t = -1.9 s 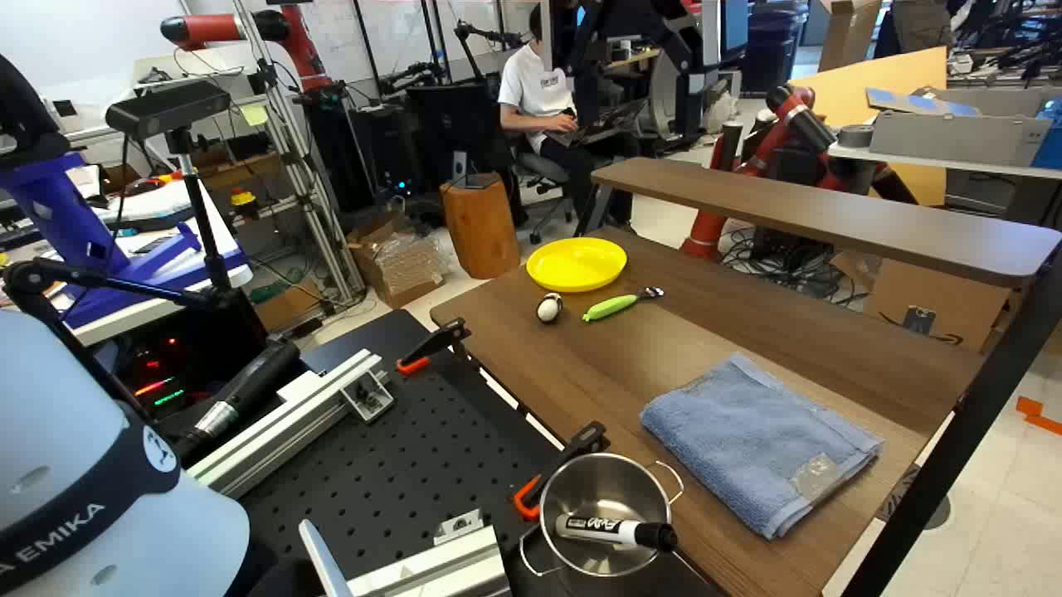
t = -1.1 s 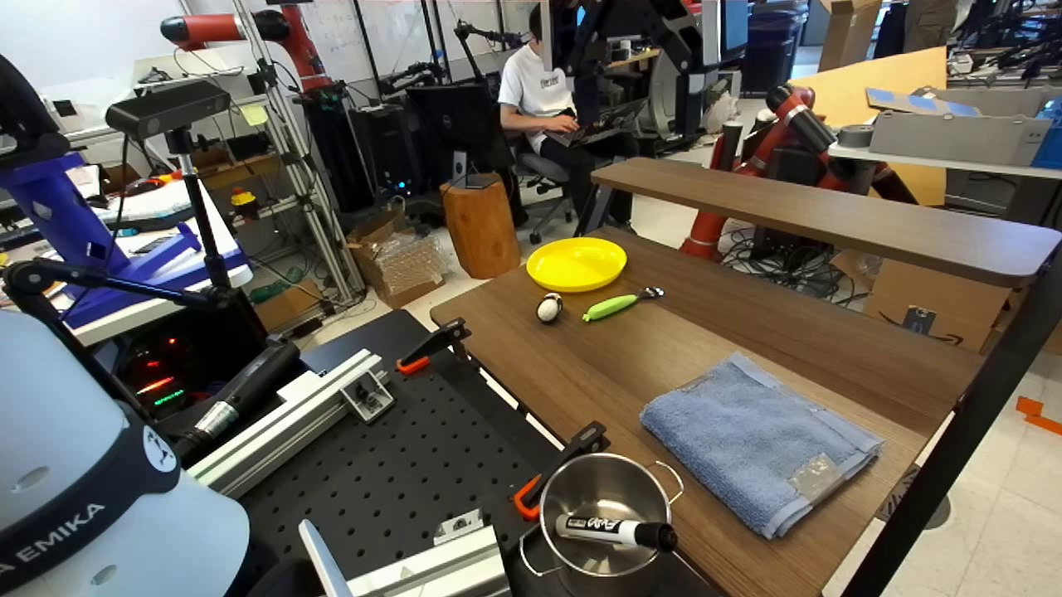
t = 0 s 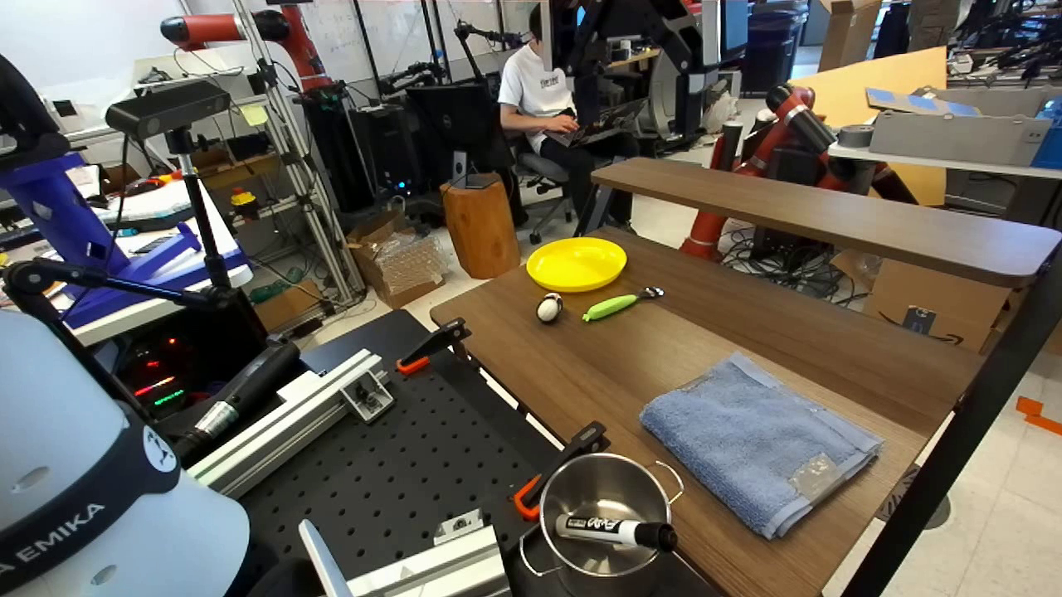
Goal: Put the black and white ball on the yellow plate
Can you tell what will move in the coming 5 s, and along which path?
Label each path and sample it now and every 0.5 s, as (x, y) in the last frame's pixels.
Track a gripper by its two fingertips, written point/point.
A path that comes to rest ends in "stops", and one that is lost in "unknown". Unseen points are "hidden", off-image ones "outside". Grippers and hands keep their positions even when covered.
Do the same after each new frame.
gripper: (689, 129)/(596, 124) (689, 145)/(598, 137) (743, 211)/(654, 192) (738, 271)/(667, 240) (685, 296)/(627, 268) (643, 311)/(589, 288) (609, 315)/(559, 297) (586, 320)/(537, 305) (582, 323)/(534, 309) (575, 329)/(550, 322) (576, 328)/(574, 328)

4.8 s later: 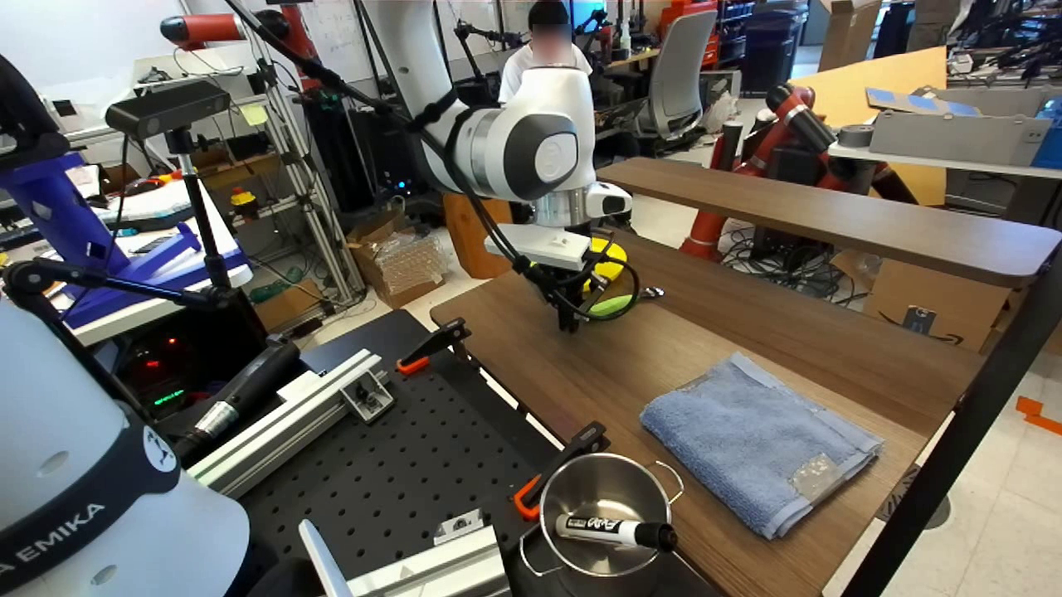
black and white ball: hidden hidden (567, 295) (559, 302) (560, 302) (566, 301) (580, 299) (590, 293) (581, 268) (571, 237) (572, 228)
gripper: (574, 328)/(566, 326) (588, 326)/(570, 322) (595, 308)/(551, 300) (597, 296)/(548, 288) (594, 295)/(548, 287) (582, 296)/(564, 293) (583, 293)/(582, 293) (593, 289)/(592, 289) (584, 262)/(583, 262) (567, 224)/(566, 224) (572, 220)/(571, 220)

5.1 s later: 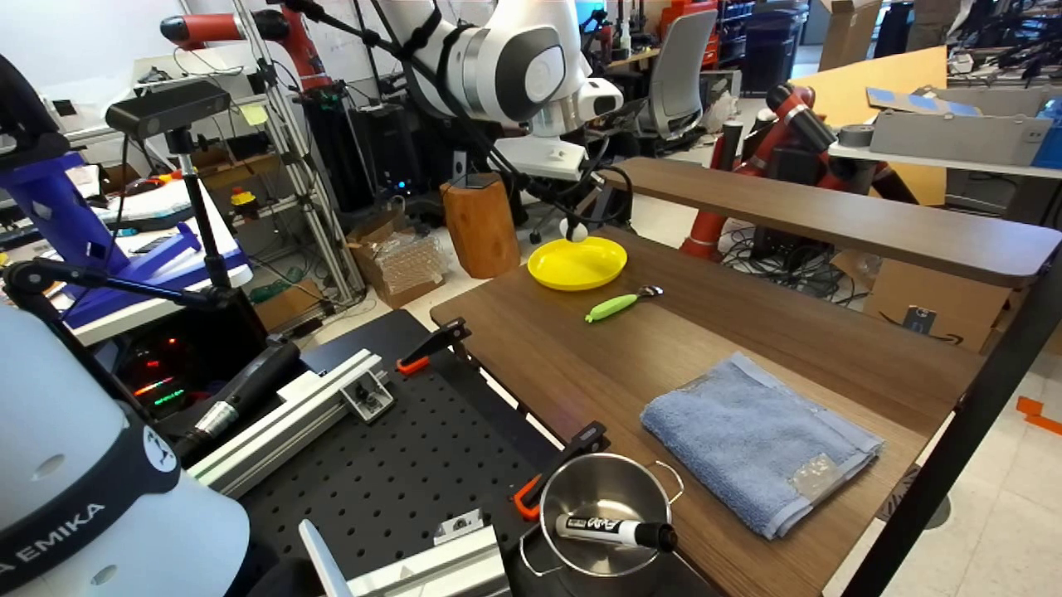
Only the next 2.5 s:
black and white ball: (574, 229) (585, 244) (590, 252) (594, 260) stops
gripper: (575, 223)/(574, 223) (586, 237)/(586, 237) (594, 251)/(590, 251) (607, 252)/(580, 246) (613, 239)/(571, 230) (607, 229)/(562, 221)

